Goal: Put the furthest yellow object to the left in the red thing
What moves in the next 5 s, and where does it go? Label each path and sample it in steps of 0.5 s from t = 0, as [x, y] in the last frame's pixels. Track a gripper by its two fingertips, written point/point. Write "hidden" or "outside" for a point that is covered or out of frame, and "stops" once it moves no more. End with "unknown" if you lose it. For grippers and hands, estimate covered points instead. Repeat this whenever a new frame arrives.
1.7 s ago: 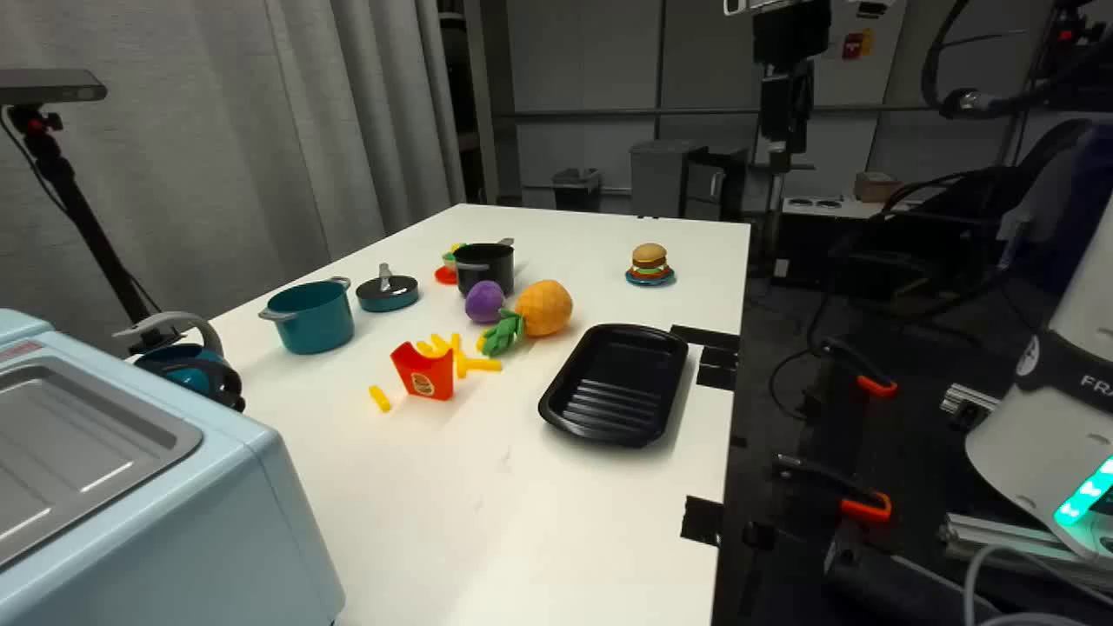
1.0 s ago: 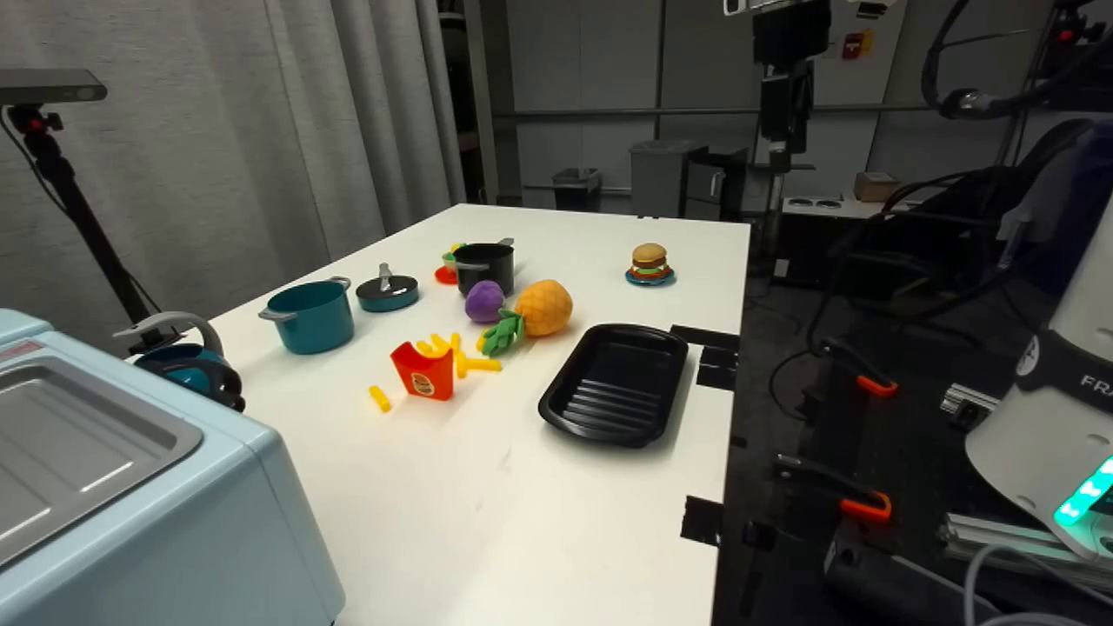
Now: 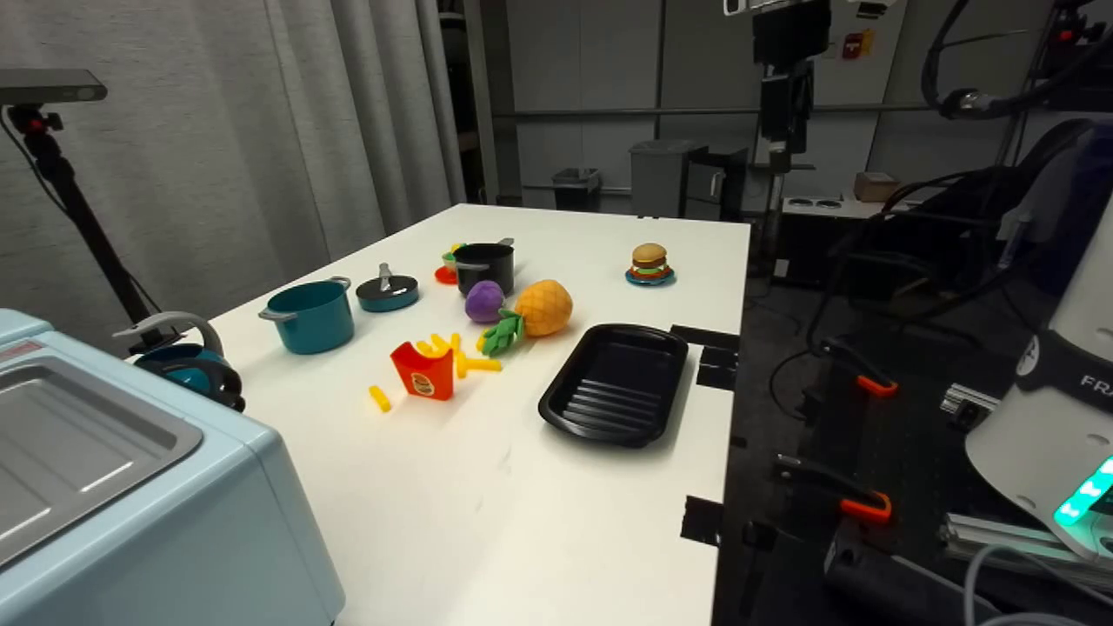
gripper: [796, 151]/[780, 170] [794, 152]/[779, 171] [748, 157]/[734, 175] [660, 157]/[639, 171] [596, 167]/[569, 180] [589, 168]/[561, 181] [581, 181]/[551, 195] [528, 216]/[484, 232] [492, 251]/[441, 269] [475, 272]/[422, 288] [475, 274]/[423, 289]

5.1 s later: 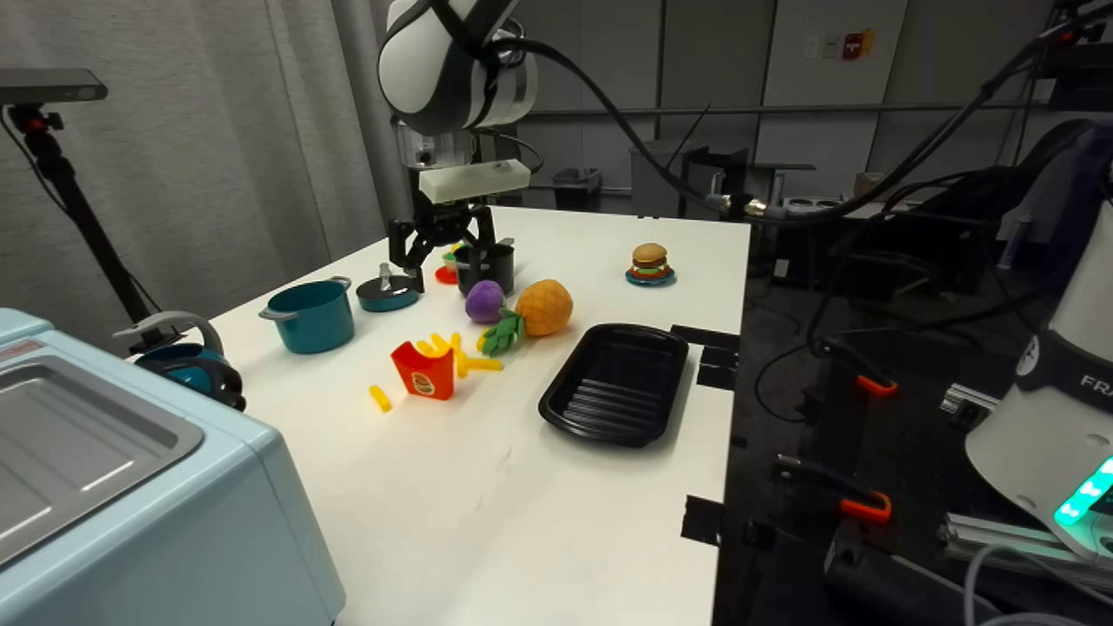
yellow toy fry: [428, 349] [428, 349] [428, 349] [428, 349] [428, 349] [428, 349] [425, 350] [417, 353] [410, 343] [403, 329] [402, 309]
gripper: [475, 274]/[423, 289] [473, 275]/[421, 290] [460, 303]/[405, 320] [454, 315]/[400, 331] [452, 326]/[398, 343] [443, 330]/[390, 346] [432, 344]/[377, 362] [422, 354]/[389, 365] [416, 345]/[408, 347] [410, 335]/[401, 337] [413, 308]/[405, 311]

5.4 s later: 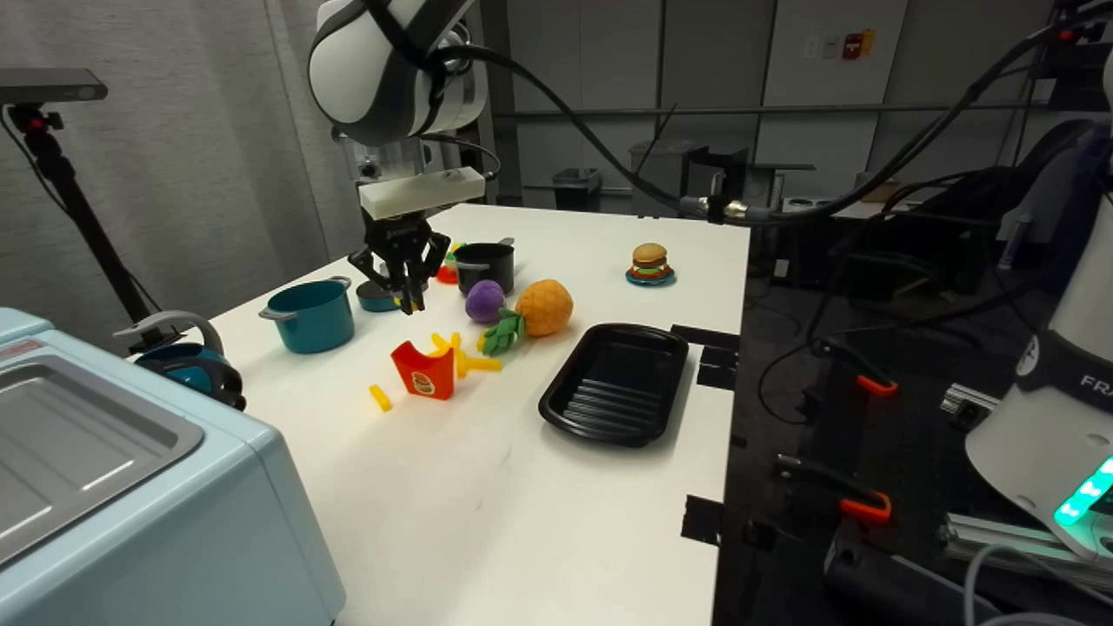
yellow toy fry: [403, 304] [409, 326] [421, 342] [430, 351] [430, 356] hidden hidden hidden hidden hidden hidden
gripper: [419, 306]/[411, 309] [425, 327]/[417, 331] [438, 342]/[430, 347] [451, 348]/[443, 352] [461, 343]/[446, 352] [476, 322]/[430, 348] [475, 309]/[420, 337] [469, 296]/[413, 322] [467, 291]/[411, 314] stops

